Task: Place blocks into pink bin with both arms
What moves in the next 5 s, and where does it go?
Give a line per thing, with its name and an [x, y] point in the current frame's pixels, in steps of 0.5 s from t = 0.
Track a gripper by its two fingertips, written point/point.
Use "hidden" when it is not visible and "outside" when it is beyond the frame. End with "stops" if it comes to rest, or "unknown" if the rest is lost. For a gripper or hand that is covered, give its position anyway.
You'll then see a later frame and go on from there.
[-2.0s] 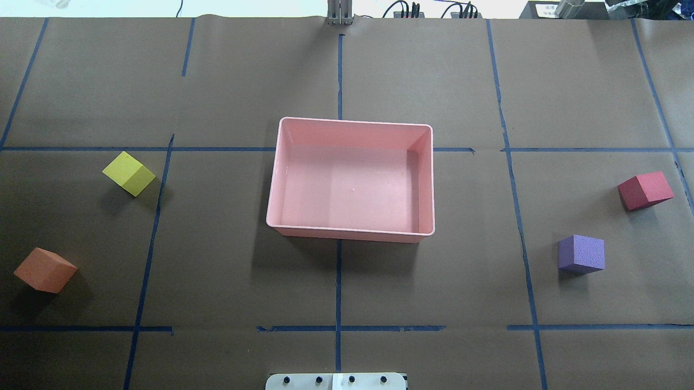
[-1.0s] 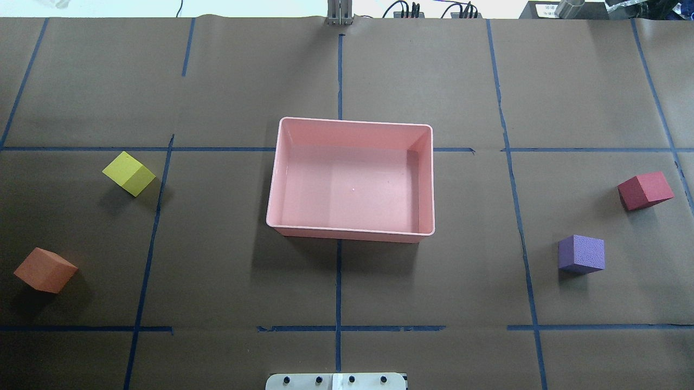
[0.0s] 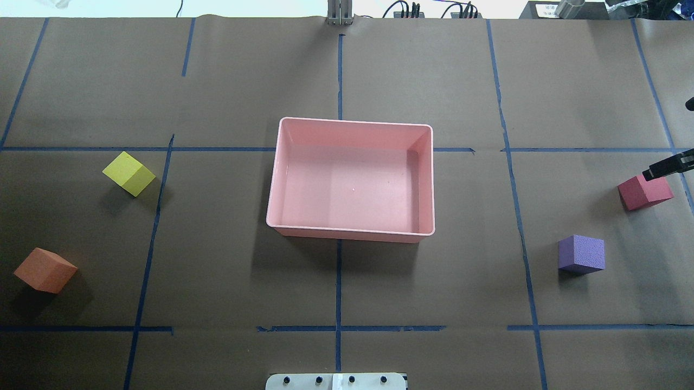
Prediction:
red block: [645, 191] [645, 191] [645, 191] [622, 173] [566, 137] [457, 135] [383, 172] stops
robot's left gripper: outside outside outside outside outside outside outside outside outside [7, 135]/[40, 157] [59, 145]/[89, 164]
robot's right gripper: [645, 176]/[680, 165] [633, 186]/[667, 176] [625, 198]/[656, 188] [610, 185]/[632, 177] [551, 140]/[576, 135] [436, 132]/[464, 135] [368, 144]/[401, 150] [380, 127]/[425, 133] [471, 90]/[515, 86] [611, 79]/[650, 64] outside

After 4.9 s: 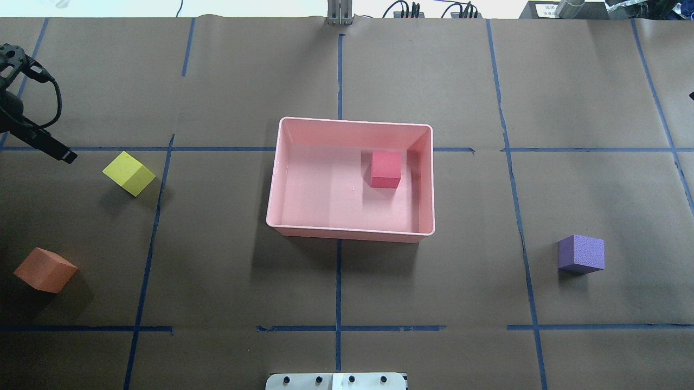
yellow block: [129, 173] [129, 173] [129, 173] [131, 174] [139, 173] [160, 149] [204, 116] [287, 139] [307, 184] stops
robot's left gripper: [44, 140]/[74, 161] [93, 157]/[122, 175] [108, 169]/[137, 186] [116, 174]/[144, 190] [131, 178]/[150, 189] [143, 153]/[163, 161] [192, 121]/[217, 123] [275, 141]/[304, 140] [278, 156]/[326, 155] [270, 159]/[317, 159] [265, 161]/[312, 161]
robot's right gripper: [690, 99]/outside outside outside outside outside outside outside [659, 131]/outside [640, 168]/[685, 163] [595, 212]/[638, 214] [572, 234]/[614, 237]

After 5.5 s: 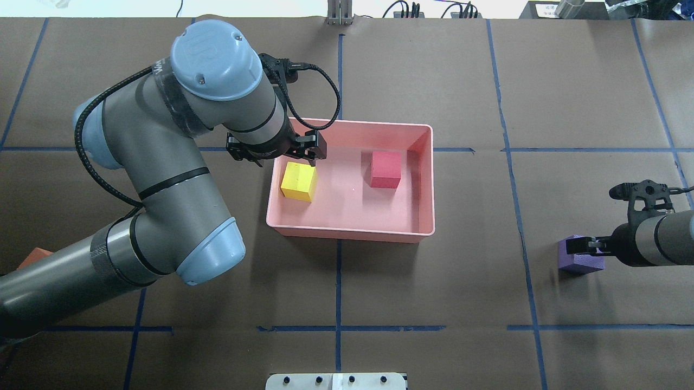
purple block: [581, 253] [583, 255] [572, 249] [537, 214] [466, 180] [390, 169] [354, 199] [348, 202] stops
robot's left gripper: [264, 162]/[311, 161] [258, 164]/[305, 164] [242, 163]/[289, 166] [176, 154]/[218, 171] [102, 153]/[139, 179] [35, 165]/[68, 191] [3, 185]/[36, 211] outside/[20, 225] [10, 228]/[45, 245] [20, 242]/[54, 258] [29, 255]/[63, 271]
robot's right gripper: [567, 248]/[610, 249] [566, 256]/[601, 256] [555, 251]/[583, 251] [522, 219]/[550, 220] [451, 179]/[482, 182] [372, 161]/[404, 169] [338, 157]/[386, 169] [409, 139]/[461, 145] [468, 135]/[521, 136] [479, 138]/[532, 138] [482, 141]/[535, 140]

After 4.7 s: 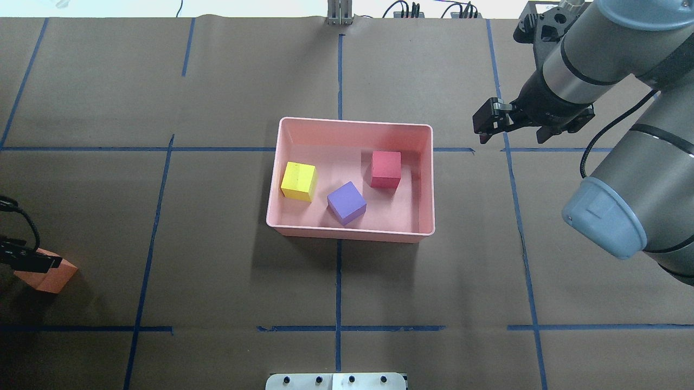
orange block: [46, 270] [48, 271] [79, 250] [111, 229] [143, 209] [259, 164] [335, 164] [337, 172] stops
robot's left gripper: [23, 246]/[57, 262] [34, 263]/[67, 279] [45, 271]/[70, 283] [65, 258]/[88, 267] [134, 210]/[162, 216] [250, 163]/[283, 164] [306, 137]/[354, 136] [251, 146]/[300, 150] [137, 117]/[182, 134] outside outside
robot's right gripper: [481, 139]/[533, 139] [483, 142]/[535, 141] [484, 142]/[536, 141] [520, 136]/[571, 130] [632, 136]/[677, 121] outside outside outside outside outside outside

